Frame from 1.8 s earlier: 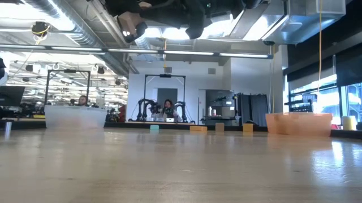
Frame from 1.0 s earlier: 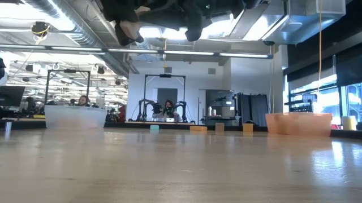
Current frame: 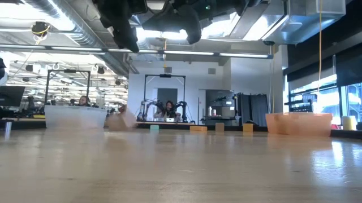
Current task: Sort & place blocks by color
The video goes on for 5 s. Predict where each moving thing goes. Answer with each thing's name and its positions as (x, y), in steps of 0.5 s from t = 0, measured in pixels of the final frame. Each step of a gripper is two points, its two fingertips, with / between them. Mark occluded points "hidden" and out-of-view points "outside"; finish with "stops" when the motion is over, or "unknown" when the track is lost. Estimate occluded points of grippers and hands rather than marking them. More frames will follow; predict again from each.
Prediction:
wooden arch block: (121, 121) (111, 123) (101, 125) (97, 126) (97, 126) (97, 126) (101, 127) (119, 128) (137, 129) (140, 129) (140, 129)
robot's left gripper: (137, 50)/(132, 37) (103, 64)/(102, 57) (69, 56)/(71, 50) (66, 58)/(70, 52) (73, 105)/(79, 104) (70, 119)/(77, 120) (79, 124)/(85, 126) (107, 132)/(114, 131) (121, 115)/(126, 115) (107, 91)/(111, 92) (109, 72)/(113, 69)
robot's right gripper: (144, 29)/(144, 29) (147, 36)/(147, 36) (144, 53)/(144, 54) (121, 54)/(123, 56) (143, 52)/(144, 54) (152, 59)/(154, 61) (152, 59)/(154, 61) (155, 60)/(156, 63) (166, 67)/(166, 69) (166, 58)/(162, 61) (161, 61)/(158, 66)

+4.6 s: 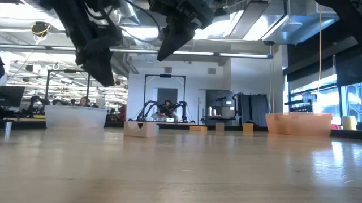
wooden arch block: (140, 129) (140, 129) (140, 129) (140, 129) (140, 129) (139, 129) (160, 116) (186, 99) (210, 84) (247, 77) (288, 96)
robot's left gripper: (108, 86)/(113, 86) (108, 70)/(112, 67) (90, 66)/(93, 62) (87, 58)/(91, 53) (87, 58)/(90, 52) (87, 58)/(90, 52) (87, 58)/(90, 52) (88, 58)/(89, 52) (93, 56)/(96, 50) (113, 59)/(119, 55) (138, 67)/(144, 61)
robot's right gripper: (163, 57)/(160, 60) (159, 62)/(156, 68) (132, 75)/(143, 86) (127, 111)/(140, 117) (132, 133)/(144, 133) (133, 142)/(144, 140) (137, 137)/(140, 137) (174, 104)/(175, 104) (204, 89)/(206, 88) (249, 81)/(251, 80) (291, 102)/(292, 102)

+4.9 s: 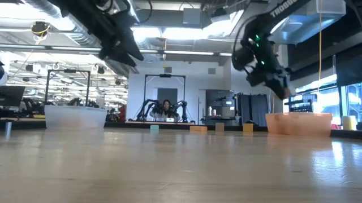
wooden arch block: (286, 92) (295, 112) (303, 128) stops
robot's left gripper: (136, 64)/(142, 59) (138, 73)/(145, 68) (138, 73)/(144, 68) (138, 73)/(144, 68) (137, 74)/(144, 69) (137, 74)/(143, 69) (141, 72)/(144, 67) stops
robot's right gripper: (282, 98)/(284, 97) (303, 114)/(305, 113) (301, 114)/(305, 112) (234, 98)/(240, 99) (219, 92)/(222, 94) (220, 97)/(226, 99) (215, 94)/(220, 97) (215, 94)/(220, 97) (215, 94)/(220, 97) (212, 94)/(219, 97) (212, 103)/(223, 107)

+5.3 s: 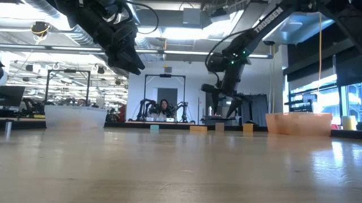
wooden rectangular block: (219, 127) (219, 127) (219, 127) (220, 127) (221, 127) (223, 127) (246, 101) (277, 83) (297, 109) (310, 124) (317, 128)
robot's right gripper: (214, 114)/(226, 117) (213, 121)/(225, 124) (214, 128)/(226, 131) (215, 128)/(222, 130) (217, 129)/(224, 131) (221, 128)/(227, 129) (246, 100)/(252, 99) (278, 86)/(283, 83) (298, 109)/(303, 105) (293, 107)/(303, 102) (219, 78)/(228, 83)

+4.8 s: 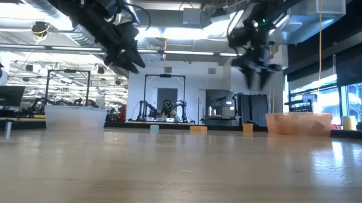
flat orange block: (199, 129) (199, 129) (199, 129) (199, 129) (199, 129) (191, 113) (181, 87) (175, 77) (170, 68) (166, 61) (165, 61)
robot's left gripper: (138, 71)/(144, 67) (148, 69)/(155, 66) (149, 73)/(155, 70) (149, 73)/(155, 70) (149, 73)/(156, 70) (149, 73)/(155, 70) (156, 69)/(154, 72) (165, 62)/(162, 66) (168, 60)/(164, 66) (168, 60)/(164, 66) (166, 62)/(164, 65)
robot's right gripper: (251, 91)/(262, 92) (201, 77)/(210, 83) (193, 109)/(202, 113) (196, 126)/(204, 129) (200, 130)/(204, 131) (195, 114)/(198, 116) (183, 84)/(185, 87) (179, 75)/(181, 80) (173, 67)/(175, 73) (170, 57)/(170, 64) (170, 57)/(170, 64)

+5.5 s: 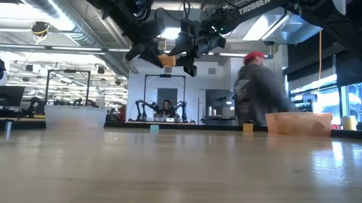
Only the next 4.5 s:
flat orange block: (165, 61) (136, 72) (93, 76) (82, 99) (73, 117) (69, 123) stops
robot's left gripper: (163, 65)/(162, 67) (134, 74)/(134, 75) (90, 77)/(92, 78) (76, 99)/(78, 100) (72, 108)/(78, 110) (92, 96)/(97, 97) (129, 86)/(134, 84) (140, 93)/(145, 90) stops
robot's right gripper: (169, 54)/(170, 63) (176, 58)/(177, 69) (178, 64)/(180, 73) (177, 63)/(179, 73) (177, 63)/(179, 73) (177, 64)/(179, 73) (187, 82)/(194, 89) (215, 97)/(222, 98) (238, 112)/(247, 112) (239, 122)/(248, 122)

